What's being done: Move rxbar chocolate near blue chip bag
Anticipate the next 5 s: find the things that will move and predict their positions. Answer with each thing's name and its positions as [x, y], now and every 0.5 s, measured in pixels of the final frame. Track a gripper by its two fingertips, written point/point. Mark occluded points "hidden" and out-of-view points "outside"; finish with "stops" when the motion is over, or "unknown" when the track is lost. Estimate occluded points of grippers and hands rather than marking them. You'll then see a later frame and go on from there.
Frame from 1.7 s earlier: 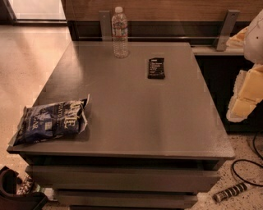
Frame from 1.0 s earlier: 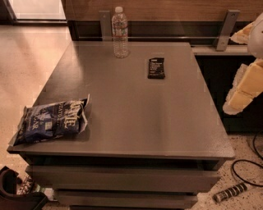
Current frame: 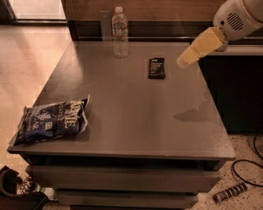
robot gripper with yellow fingers: [180, 63]/[224, 42] [170, 56]/[219, 44] [159, 48]/[215, 47] [157, 47]/[215, 48] [153, 48]/[212, 49] [141, 52]/[197, 50] [129, 56]/[182, 50] [130, 58]/[182, 55] [132, 60]/[183, 61] [129, 64]/[178, 68] [132, 68]/[176, 72]

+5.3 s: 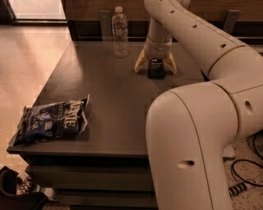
black rxbar chocolate bar: [156, 68] [156, 68] [153, 68] [149, 68] [155, 66] [167, 65] [181, 69] [183, 86] [176, 101] [151, 108] [135, 112]
robot gripper with yellow fingers: [136, 72]/[175, 73] [145, 72]/[168, 72] [145, 72]/[162, 72] [140, 71]/[158, 72] [147, 69]/[164, 69] [161, 69]/[176, 68] [176, 73]/[189, 71] [178, 93]/[190, 88] [172, 109]/[183, 102] [149, 118]/[159, 109] [133, 123]/[144, 113]

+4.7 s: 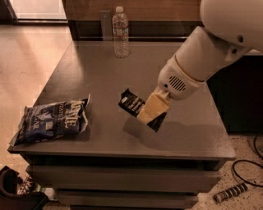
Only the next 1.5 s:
black rxbar chocolate bar: [142, 110] [131, 112] [121, 115] [113, 116]
robot gripper with yellow fingers: [141, 121]/[151, 111] [130, 124]/[140, 114] [118, 126]/[129, 117] [111, 128]/[121, 119]

